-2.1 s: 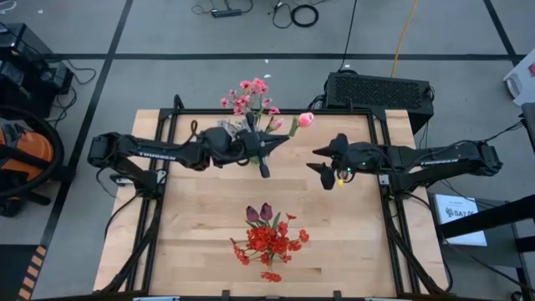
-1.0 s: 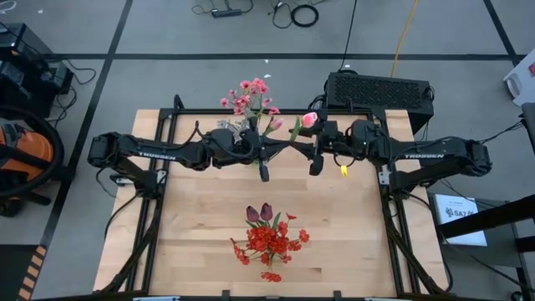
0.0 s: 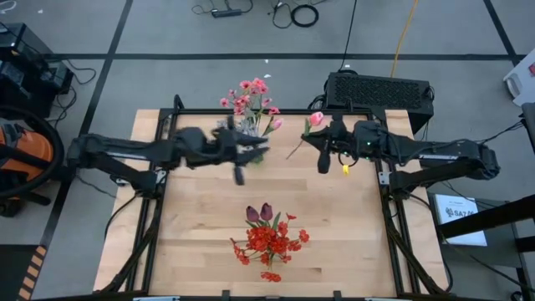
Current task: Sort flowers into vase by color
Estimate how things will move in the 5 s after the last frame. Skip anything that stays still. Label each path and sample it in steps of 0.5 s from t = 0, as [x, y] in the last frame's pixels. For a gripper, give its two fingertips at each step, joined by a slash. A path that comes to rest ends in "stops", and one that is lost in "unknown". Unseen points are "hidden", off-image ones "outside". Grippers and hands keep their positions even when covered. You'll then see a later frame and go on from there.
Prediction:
pink tulip: [308, 130] [309, 129] [296, 128] [286, 126] [278, 128] [273, 129] [274, 128] [264, 129] [247, 129] [242, 124] [241, 122]
green vase with pink and blue flowers: [250, 122] [250, 122] [250, 122] [250, 122] [249, 122] [246, 121] [244, 120] [241, 119] [233, 118] [227, 118] [227, 118]
robot's left gripper: [268, 139]/[270, 147] [225, 142]/[226, 148] [223, 165]/[223, 168] [222, 169]/[223, 172] stops
robot's right gripper: [301, 136]/[301, 136] [304, 138]/[304, 138] [293, 134]/[294, 133] [279, 125]/[279, 125] [271, 134]/[271, 134] [269, 134]/[269, 134] [268, 130]/[268, 130] [263, 131]/[263, 131] [244, 133]/[244, 133] [242, 127]/[242, 127] [235, 126]/[235, 126]

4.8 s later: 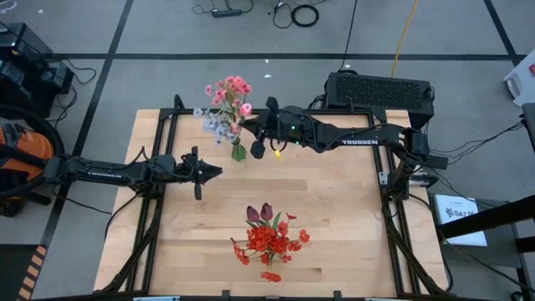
pink tulip: [242, 120] [240, 125] [239, 130] stops
robot's left gripper: [222, 170]/[222, 172] [222, 170]/[222, 172] [222, 169]/[222, 172] [222, 169]/[222, 172] [222, 169]/[222, 172] [222, 171]/[222, 174] [210, 170]/[210, 173] [212, 175]/[211, 178] stops
robot's right gripper: [241, 123]/[241, 123] [233, 133]/[233, 133] [233, 136]/[234, 136] [235, 140]/[237, 135] [263, 142]/[267, 133] [290, 160]/[294, 152] [305, 162]/[309, 155] [305, 160]/[310, 153] [309, 169]/[311, 161] [321, 177]/[321, 169] [328, 181]/[328, 173]

